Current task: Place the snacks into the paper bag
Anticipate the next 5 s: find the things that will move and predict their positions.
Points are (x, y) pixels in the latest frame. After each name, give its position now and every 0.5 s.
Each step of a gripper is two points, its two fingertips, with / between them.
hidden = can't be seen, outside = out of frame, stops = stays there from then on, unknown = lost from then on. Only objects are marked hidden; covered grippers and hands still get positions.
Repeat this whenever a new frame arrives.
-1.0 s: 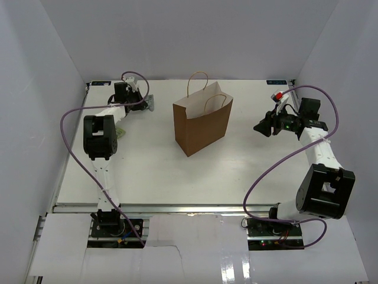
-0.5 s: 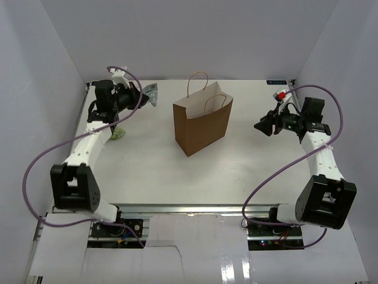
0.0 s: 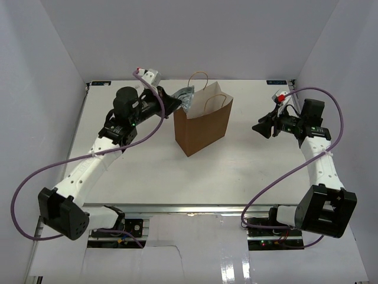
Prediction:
silver snack packet: (184, 98) (194, 97) (199, 116) stops
green snack packet: hidden (115, 133) hidden (115, 133) (115, 133) (117, 131) (148, 112) (188, 93) (200, 98) hidden hidden
robot's left gripper: (181, 100)/(181, 100) (189, 98)/(191, 99) (176, 85)/(190, 88) (105, 145)/(114, 129) (111, 145)/(111, 132) (110, 133)/(110, 131) (130, 108)/(130, 107) (185, 86)/(187, 86) (189, 93)/(198, 93) (169, 86)/(187, 89) (129, 122)/(150, 122)
robot's right gripper: (252, 127)/(258, 120) (252, 129)/(258, 123) (252, 130)/(258, 123) (250, 132)/(256, 126) (250, 133)/(255, 127) (250, 135)/(255, 129) (250, 135)/(255, 129) (249, 135)/(255, 129) (250, 135)/(255, 128) (250, 133)/(258, 125) (258, 123)/(275, 116)

